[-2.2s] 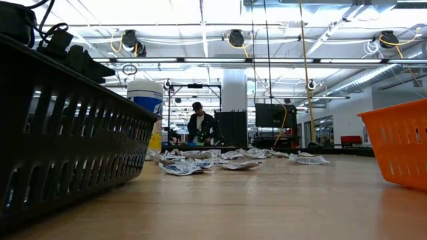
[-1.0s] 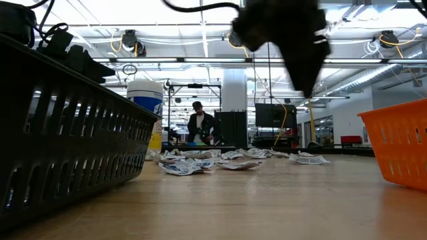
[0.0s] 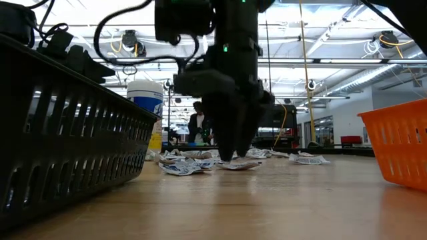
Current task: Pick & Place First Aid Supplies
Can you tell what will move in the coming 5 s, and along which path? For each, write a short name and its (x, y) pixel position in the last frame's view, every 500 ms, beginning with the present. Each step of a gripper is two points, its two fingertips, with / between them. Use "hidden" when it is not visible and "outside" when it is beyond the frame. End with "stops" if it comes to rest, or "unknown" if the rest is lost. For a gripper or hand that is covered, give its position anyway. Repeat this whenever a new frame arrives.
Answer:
white first aid packet: (238, 165) (244, 165) (253, 142) (288, 106) hidden hidden hidden hidden hidden hidden hidden
robot's right gripper: (235, 159)/(248, 154) (247, 170)/(254, 165) (255, 148)/(255, 148) (276, 98)/(276, 98) (412, 77)/(412, 77) outside outside outside outside outside (331, 92)/(342, 92)

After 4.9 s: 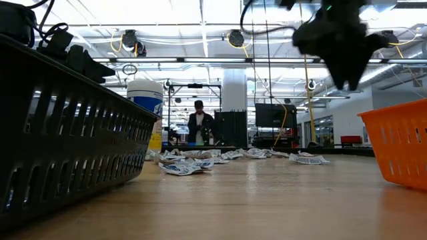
white first aid packet: (306, 155) (306, 155) (306, 155) (306, 155) (306, 155) (306, 149) (311, 125) (318, 104) (339, 93) (384, 74) (417, 74)
robot's right gripper: (342, 88)/(352, 88) (305, 103)/(316, 103) (297, 114)/(306, 114) (301, 141)/(310, 140) (302, 152)/(311, 150) (308, 151)/(309, 151) (318, 122)/(318, 122) (319, 103)/(319, 103) (344, 86)/(344, 86) outside outside

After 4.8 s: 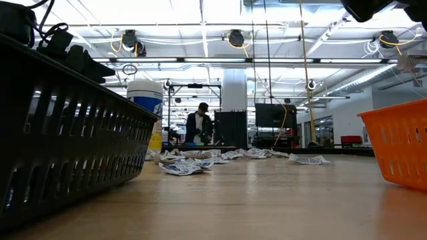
white first aid packet: (410, 63) (423, 85) hidden hidden hidden hidden hidden hidden hidden hidden hidden
white first aid packet: (309, 160) (309, 160) (309, 160) (309, 160) (309, 160) (309, 160) (309, 160) (309, 160) (307, 160) (304, 157) (306, 145)
robot's right gripper: outside outside outside outside (413, 64)/(381, 87) (323, 95)/(312, 102) (301, 105)/(296, 110) (315, 142)/(306, 141) (311, 160)/(302, 155) (306, 158)/(305, 158) (307, 143)/(307, 143)

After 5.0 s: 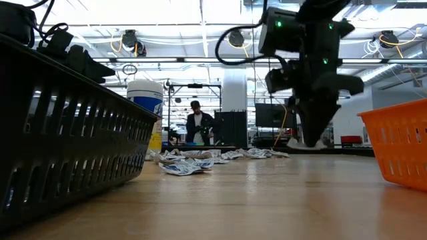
white first aid packet: (306, 145) (308, 103) (320, 87) (402, 50) hidden hidden hidden hidden hidden hidden hidden
robot's right gripper: (307, 143)/(307, 143) (305, 99)/(305, 99) (324, 86)/(324, 86) (410, 47)/(410, 47) outside outside outside outside/(395, 84) (344, 74)/(318, 83) (275, 102)/(266, 104) (255, 109)/(251, 108)

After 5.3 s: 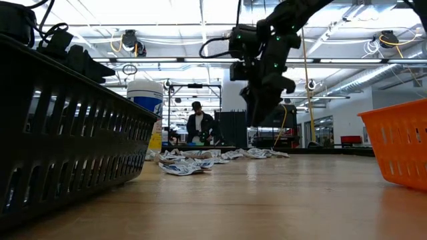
white first aid packet: (252, 155) (252, 155) (255, 154) (261, 136) (275, 114) (316, 94) (350, 81) hidden hidden hidden hidden
robot's right gripper: (252, 123)/(248, 123) (251, 149)/(246, 148) (248, 153)/(246, 153) (250, 136)/(250, 136) (265, 107)/(265, 107) (292, 96)/(292, 96) (378, 70)/(378, 70) outside outside outside (405, 45)/(373, 77)

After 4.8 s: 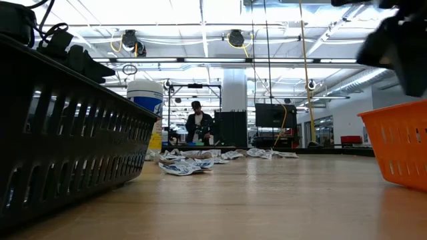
white first aid packet: (285, 155) (285, 155) (285, 155) (285, 155) (285, 155) (285, 155) (285, 151) (289, 133) (307, 107) (340, 96) (387, 89)
robot's right gripper: outside/(412, 89) (346, 78)/(332, 93) (298, 111)/(295, 114) (290, 119)/(289, 119) (290, 135)/(288, 134) (291, 155)/(289, 152) (291, 155)/(291, 154) (296, 132)/(296, 132) (319, 107)/(319, 107) (353, 95)/(353, 95) (419, 88)/(419, 88)

